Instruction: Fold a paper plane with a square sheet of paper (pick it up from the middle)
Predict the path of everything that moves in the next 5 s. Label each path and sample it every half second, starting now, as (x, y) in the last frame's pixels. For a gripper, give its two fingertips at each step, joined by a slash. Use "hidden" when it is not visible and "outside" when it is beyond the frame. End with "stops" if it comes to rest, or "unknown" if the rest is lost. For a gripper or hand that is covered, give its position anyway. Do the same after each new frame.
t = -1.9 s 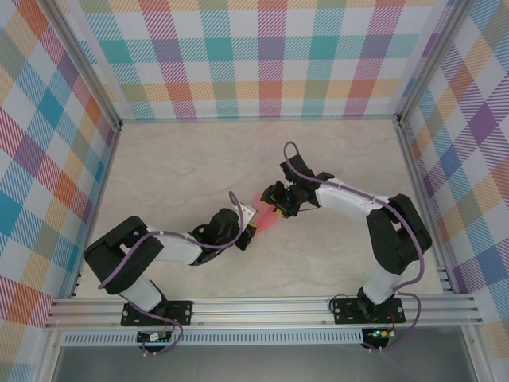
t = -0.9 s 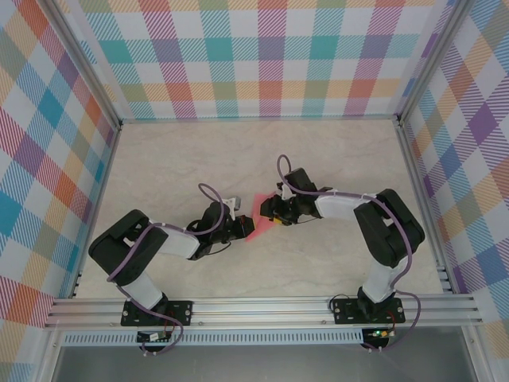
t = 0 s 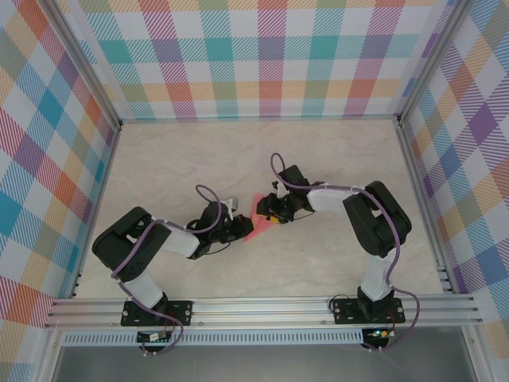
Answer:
robot's left gripper: (253, 225)/(254, 224) (252, 225)/(257, 223) (249, 224)/(255, 221) (242, 219)/(249, 217) (252, 222)/(255, 220) (254, 224)/(257, 223) (253, 224)/(255, 223) (252, 224)/(254, 223) (250, 218)/(253, 216) stops

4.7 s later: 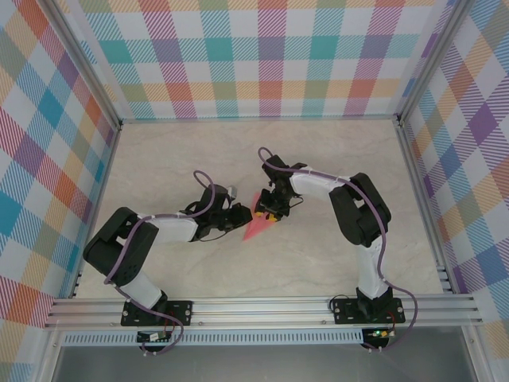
robot's right gripper: (260, 216)/(268, 219) (258, 215)/(268, 219) (259, 215)/(268, 219) (260, 216)/(268, 219) (261, 216)/(268, 219) (261, 217)/(268, 220) (262, 214)/(269, 217) (257, 213)/(258, 213) (256, 219)/(257, 219) stops

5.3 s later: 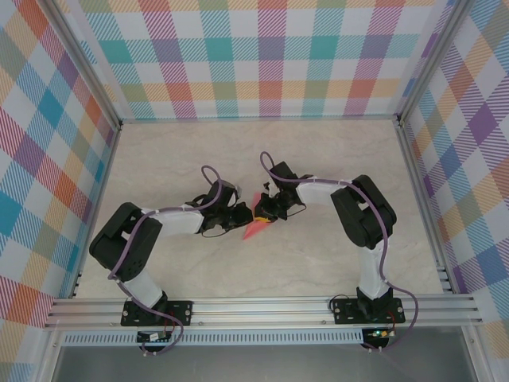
robot's right gripper: (255, 219)/(257, 219) (255, 218)/(257, 219) (259, 211)/(263, 213) (262, 214)/(270, 216) stops

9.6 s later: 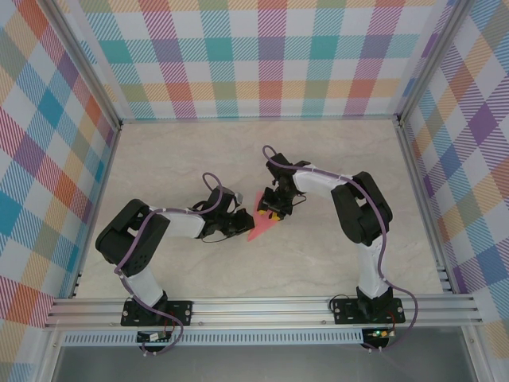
robot's right gripper: (262, 214)/(271, 218) (264, 215)/(271, 218) (262, 214)/(271, 218) (261, 214)/(271, 218) (261, 214)/(271, 218) (261, 214)/(271, 217) (263, 204)/(270, 206) (256, 209)/(258, 210) (258, 212)/(260, 213) (265, 201)/(268, 202) (278, 187)/(281, 188)

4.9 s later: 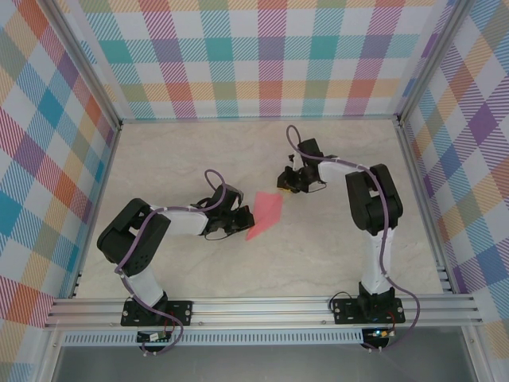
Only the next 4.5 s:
robot's right gripper: (277, 187)/(280, 188) (260, 206)/(261, 207) (260, 215)/(261, 215) stops

